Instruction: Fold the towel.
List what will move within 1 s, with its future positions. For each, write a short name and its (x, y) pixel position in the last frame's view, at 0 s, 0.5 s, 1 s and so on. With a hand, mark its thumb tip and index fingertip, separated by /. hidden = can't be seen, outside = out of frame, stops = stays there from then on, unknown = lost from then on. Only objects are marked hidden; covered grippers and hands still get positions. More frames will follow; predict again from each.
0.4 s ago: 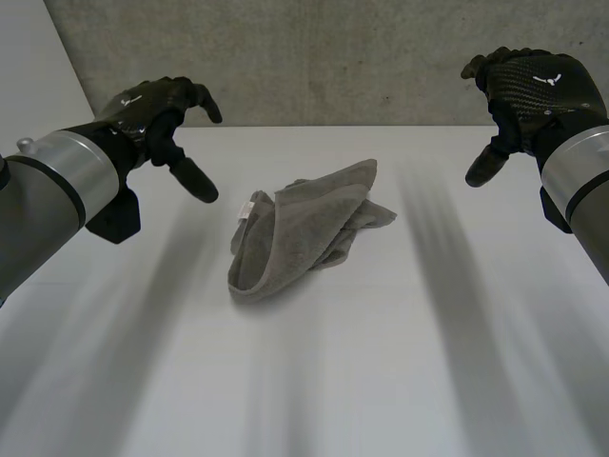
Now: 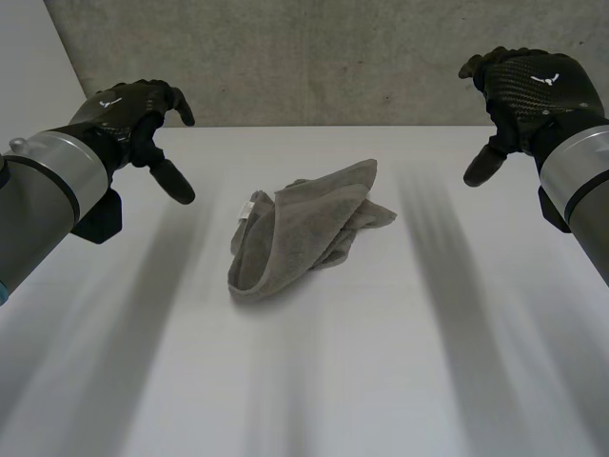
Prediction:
left robot hand: (188, 199)/(190, 124) (199, 227)/(213, 160) (189, 254)/(208, 195)
right robot hand: (470, 182)/(462, 76) (411, 246)/(360, 159) (309, 279)/(290, 242)

